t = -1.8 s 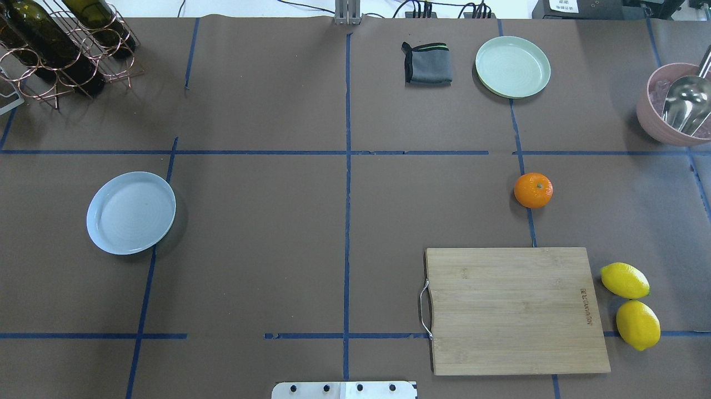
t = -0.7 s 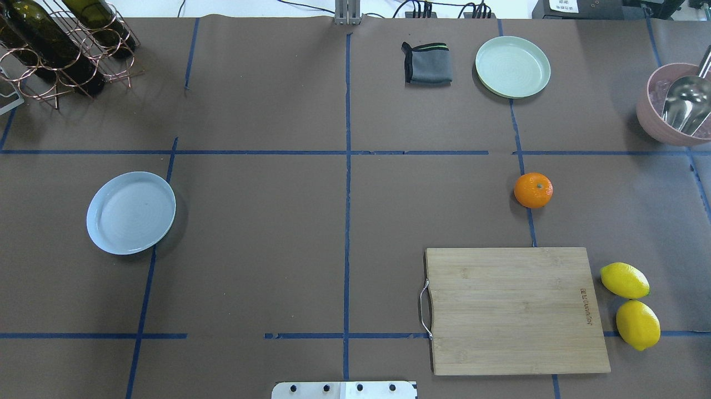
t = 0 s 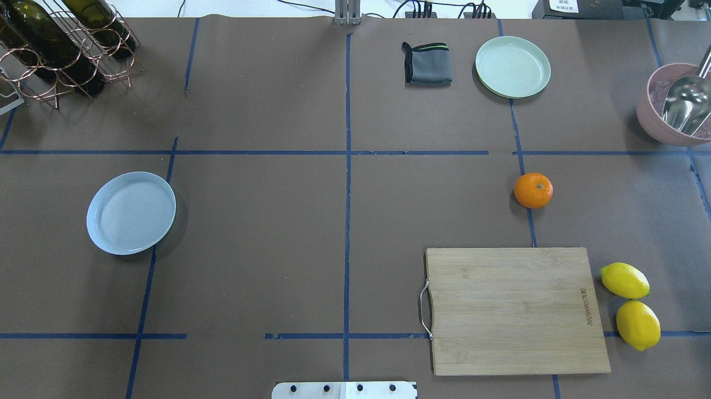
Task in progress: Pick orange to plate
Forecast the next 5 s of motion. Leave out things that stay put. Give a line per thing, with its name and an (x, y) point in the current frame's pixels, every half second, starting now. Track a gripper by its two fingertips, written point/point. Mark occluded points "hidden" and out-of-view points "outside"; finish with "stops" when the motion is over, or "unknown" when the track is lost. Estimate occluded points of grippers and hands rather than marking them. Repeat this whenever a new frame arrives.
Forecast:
light blue plate: (131, 213) (131, 213) (131, 213) (131, 213) (131, 213) (131, 213) (133, 212) (149, 207) (211, 190) (274, 173) (328, 172)
left gripper: outside (31, 185)/(31, 189) (85, 199)/(86, 203) (94, 201)/(95, 205) (103, 203)/(104, 206) (108, 205)/(109, 208) (106, 205)/(106, 209) (115, 200)/(115, 203) (178, 181)/(178, 184) (240, 162)/(240, 166) (298, 162)/(298, 165)

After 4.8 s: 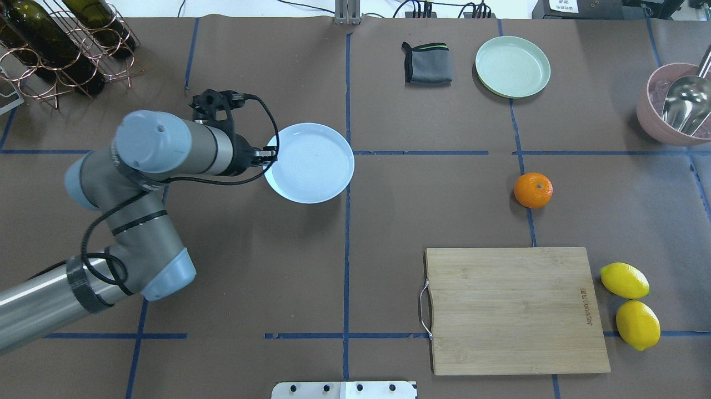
light blue plate: (309, 163) (346, 181) (350, 186) stops
left gripper: (276, 152)/(276, 155) (319, 172)/(319, 175) (317, 173)/(317, 177) (260, 155)/(259, 161) (100, 119)/(98, 125) outside outside outside outside outside outside

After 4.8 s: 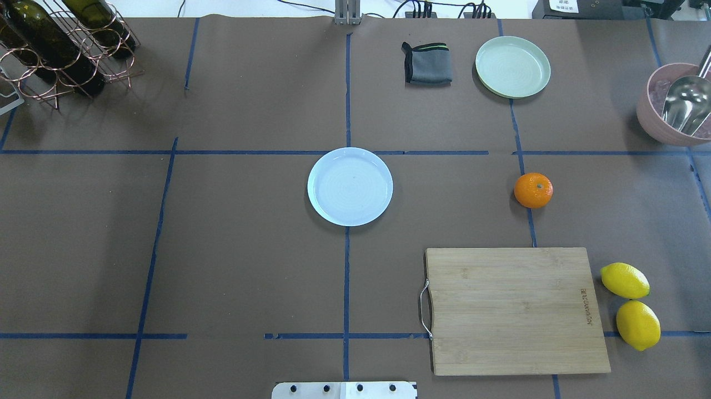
orange: (533, 191) (533, 191) (533, 191) (533, 191) (533, 191) (524, 187) (513, 184) (502, 180) (432, 177) (355, 175) (355, 179)
right gripper: outside (666, 171)/(667, 167) (552, 190)/(553, 185) (537, 194)/(538, 187) (521, 198)/(524, 188) (507, 192)/(512, 185) (493, 186)/(500, 182) (479, 179)/(488, 179) (411, 177)/(433, 177) (337, 175)/(372, 175) (333, 176)/(374, 176)

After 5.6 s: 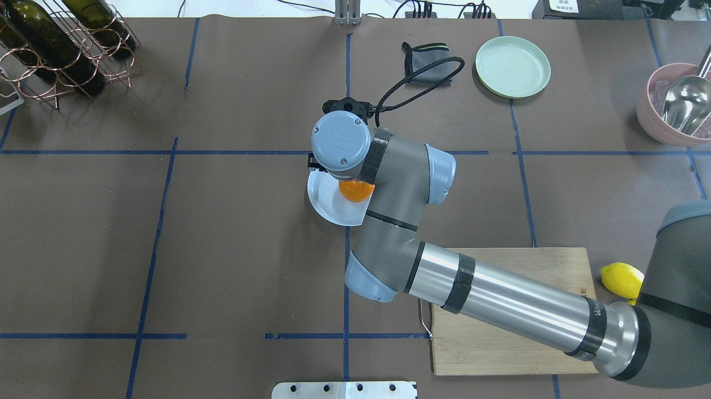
right gripper: (330, 177)/(377, 177) (384, 138)/(431, 135) (419, 113)/(465, 107) outside outside outside outside outside outside outside outside

